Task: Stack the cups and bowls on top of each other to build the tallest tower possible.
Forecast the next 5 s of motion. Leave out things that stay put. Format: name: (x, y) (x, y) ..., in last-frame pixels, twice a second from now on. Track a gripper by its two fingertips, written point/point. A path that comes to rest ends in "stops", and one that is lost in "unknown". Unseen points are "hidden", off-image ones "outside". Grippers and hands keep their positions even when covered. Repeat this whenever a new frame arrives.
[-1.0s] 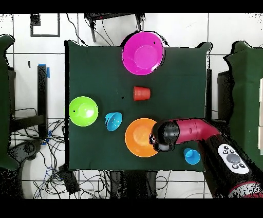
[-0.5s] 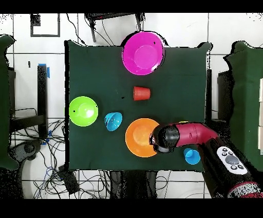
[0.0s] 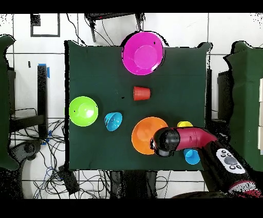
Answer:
orange bowl: (150, 136) (149, 136) (148, 134) (145, 136) (139, 144) (139, 144) (140, 143) (150, 137) (159, 130) (157, 122) (153, 116)
gripper: (156, 146)/(163, 147) (154, 148)/(162, 149) (154, 147)/(162, 149) (156, 147)/(160, 148) (158, 147)/(159, 147) (158, 147)/(159, 147) (158, 147)/(160, 147) (167, 147)/(167, 147) (172, 141)/(172, 141) (171, 134)/(171, 134) (168, 123)/(168, 123)

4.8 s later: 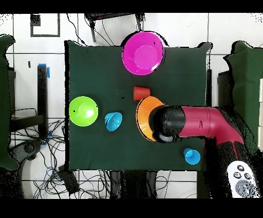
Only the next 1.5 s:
orange bowl: (153, 119) (153, 113) (152, 112) (149, 117)
gripper: (169, 128)/(169, 128) (168, 120)/(168, 120) (169, 123)/(169, 123) (165, 136)/(165, 136)

